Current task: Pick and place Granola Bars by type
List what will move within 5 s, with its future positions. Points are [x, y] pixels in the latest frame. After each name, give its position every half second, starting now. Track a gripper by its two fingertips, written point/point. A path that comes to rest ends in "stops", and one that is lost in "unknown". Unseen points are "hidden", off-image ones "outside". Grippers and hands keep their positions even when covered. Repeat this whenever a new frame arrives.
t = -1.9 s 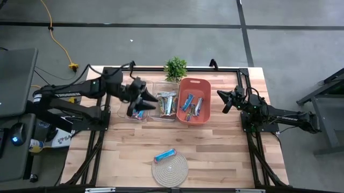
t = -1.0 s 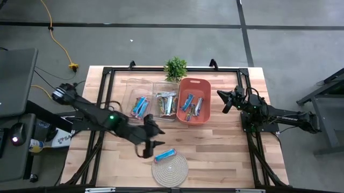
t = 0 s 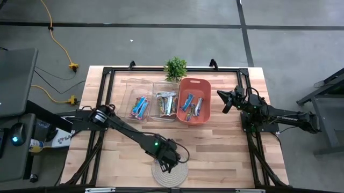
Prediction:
blue granola bar: hidden hidden [165, 155] [165, 155] [165, 155] [165, 155] hidden [191, 146] [173, 119] [152, 86] [130, 52]
robot's left gripper: [163, 149]/[166, 157] [163, 151]/[165, 159] [164, 151]/[166, 159] [163, 150]/[165, 158] [163, 153]/[165, 160] [163, 153]/[164, 158] [164, 152]/[165, 155] [182, 149]/[182, 153] [195, 132]/[195, 137] [170, 77]/[172, 81] [131, 58]/[135, 60]

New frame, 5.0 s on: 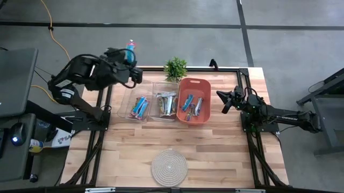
blue granola bar: [130, 52] [134, 70] [138, 87] [141, 99] stops
robot's left gripper: [131, 58]/[135, 60] [129, 75]/[133, 77] [137, 91]/[140, 93] [136, 100]/[139, 101] [136, 100]/[141, 102] [153, 84]/[156, 86] [145, 82]/[145, 82] [135, 100]/[135, 100] [126, 106]/[126, 106] [130, 112]/[130, 112] [135, 114]/[135, 114]

